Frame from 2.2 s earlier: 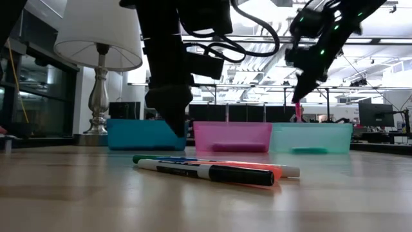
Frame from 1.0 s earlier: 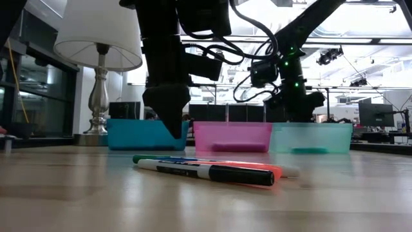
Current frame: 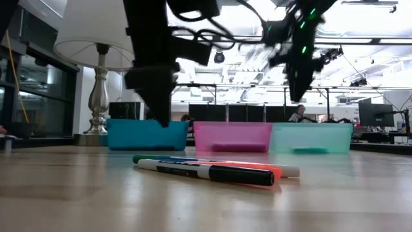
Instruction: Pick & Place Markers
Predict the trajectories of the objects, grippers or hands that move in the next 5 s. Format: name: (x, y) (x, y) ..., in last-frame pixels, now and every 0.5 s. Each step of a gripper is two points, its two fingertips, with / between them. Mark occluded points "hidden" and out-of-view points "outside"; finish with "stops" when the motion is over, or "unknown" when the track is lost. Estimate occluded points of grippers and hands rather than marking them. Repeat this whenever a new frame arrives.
green-capped marker: (192, 161) (192, 161) (192, 161) (193, 161) (195, 161) (209, 160) (227, 158) (240, 155) (246, 154) (252, 153) (256, 152)
black-capped marker: (206, 171) (206, 171) (206, 171) (186, 169) (174, 168) stops
robot's left gripper: (168, 121)/(166, 127) (162, 130)/(152, 134) (160, 136)/(146, 137) (158, 162)/(144, 167) (155, 165)/(148, 166) (170, 160)/(170, 160) (197, 150)/(197, 150) (202, 146)/(201, 147) (222, 134)/(217, 141) (233, 145)/(229, 151) (248, 134)/(244, 141)
robot's right gripper: (297, 105)/(294, 104) (322, 57)/(314, 63) (343, 61)/(330, 69) (337, 58)/(322, 65) (351, 49)/(331, 59) (370, 38)/(346, 52) (349, 55)/(330, 62) (344, 99)/(326, 98) (342, 97)/(325, 97) (341, 95)/(324, 96) (335, 95)/(322, 96)

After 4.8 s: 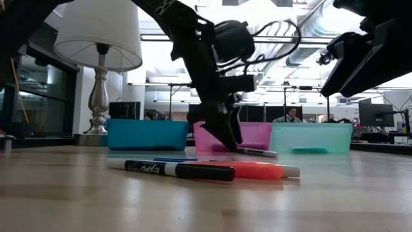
green-capped marker: (256, 152) (256, 152) (256, 152) (256, 152) (256, 152) (255, 152) (255, 152) (256, 152) (261, 140) (261, 92) (258, 41)
robot's left gripper: (239, 144)/(234, 151) (245, 115)/(245, 117) (202, 105)/(200, 105) (175, 75)/(174, 74) (154, 57)/(153, 59) (153, 57)/(153, 57) (148, 61)/(148, 61) (146, 76)/(145, 78) (148, 91)/(149, 96) (175, 70)/(180, 71) (227, 35)/(237, 28)
robot's right gripper: (342, 96)/(324, 96) (297, 103)/(300, 108) (268, 110)/(276, 118) (251, 114)/(260, 119) (256, 147)/(266, 147) (258, 163)/(269, 161) (260, 167)/(268, 166) (267, 168)/(268, 168) (281, 155)/(281, 155) (268, 105)/(268, 105) (270, 34)/(270, 34)

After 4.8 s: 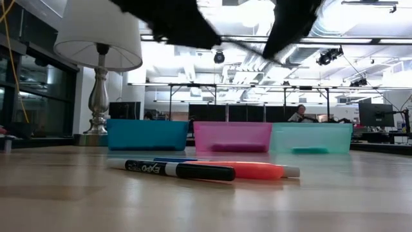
green-capped marker: (254, 51) (264, 26) (256, 17) (248, 18) (248, 17) (246, 19) (244, 25) (235, 36) (201, 66) (167, 95) (147, 113)
robot's left gripper: (211, 47)/(220, 43) (240, 23)/(248, 11) (246, 9)/outside (246, 9)/outside (248, 2)/outside outside outside (242, 26)/(243, 25) (201, 82)/(202, 83) (167, 98)/(168, 99) (153, 112)/(154, 113)
robot's right gripper: (264, 62)/(265, 62) (275, 22)/(275, 22) (250, 16)/(250, 17) (245, 19)/(245, 20) (242, 12)/(242, 13) (242, 13)/(242, 13) (242, 11)/(242, 14) (262, 26)/(265, 31) (291, 62)/(293, 63) (297, 67)/(298, 67) (295, 72)/(297, 71)

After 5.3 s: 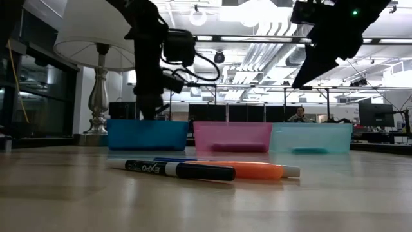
blue-capped marker: (227, 166) (227, 166) (227, 166) (227, 166) (227, 166) (227, 166) (227, 166) (227, 166) (226, 165) (229, 162) (232, 159)
orange highlighter: (228, 169) (228, 169) (228, 169) (228, 169) (228, 169) (228, 169) (228, 169) (228, 169) (221, 168) stops
robot's left gripper: (150, 121)/(150, 122) (149, 120)/(149, 123) (144, 116)/(144, 120) (134, 101)/(133, 106) (119, 87)/(117, 91) (121, 102)/(119, 104) (123, 101)/(122, 103) stops
robot's right gripper: (294, 87)/(296, 83) (296, 90)/(299, 85) (296, 87)/(298, 84) (303, 80)/(298, 83) (273, 100)/(266, 105) (287, 137)/(273, 138) (292, 165)/(277, 158) (290, 180)/(276, 172) (262, 179)/(255, 172) (248, 173)/(242, 171) (248, 164)/(247, 162)

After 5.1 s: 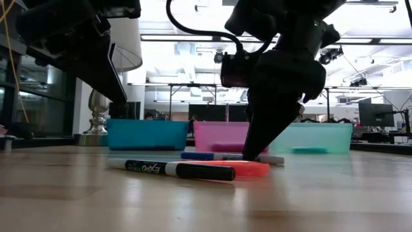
blue-capped marker: (232, 158) (235, 157) (235, 157) (236, 157) (236, 157) (236, 157) (236, 157) (235, 157) (233, 157) (241, 125) (251, 85)
robot's left gripper: (125, 100)/(124, 102) (127, 99)/(126, 101) (135, 85)/(135, 89) (136, 61)/(138, 64) (135, 63)/(136, 66) (132, 66)/(134, 69) (132, 67)/(133, 70) (131, 68)/(132, 70) (131, 68)/(132, 70) (131, 68)/(132, 70) (141, 60)/(144, 61)
robot's right gripper: (250, 165)/(249, 163) (255, 178)/(253, 175) (243, 170)/(243, 167) (232, 175)/(233, 171) (246, 188)/(246, 182) (276, 191)/(272, 187) (294, 192)/(289, 188) (287, 189)/(285, 187) (286, 189)/(286, 188) (284, 182)/(283, 181) (293, 142)/(292, 142)

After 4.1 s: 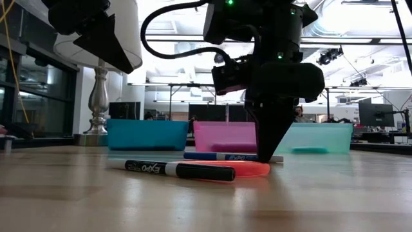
blue-capped marker: (233, 157) (243, 117) (253, 77) (263, 37) (276, 24) (281, 14) (261, 12) (255, 16) (238, 20) (235, 23) (234, 26)
robot's left gripper: (131, 68)/(132, 70) (131, 68)/(133, 70) (146, 54)/(149, 56) (180, 55)/(185, 57) (238, 28)/(243, 23) (252, 4)/outside (251, 4)/outside (250, 7)/(254, 0) (250, 8)/(254, 1) (251, 12)/(252, 11) (250, 14)/(251, 13)
robot's right gripper: (286, 188)/(286, 188) (283, 179)/(282, 179) (291, 131)/(290, 130) (287, 54)/(287, 54) (310, 56)/(310, 56) (283, 24)/(283, 24) (260, 26)/(260, 26) (257, 24)/(257, 25) (237, 28)/(237, 29) (237, 33)/(237, 34) (238, 35)/(238, 35)

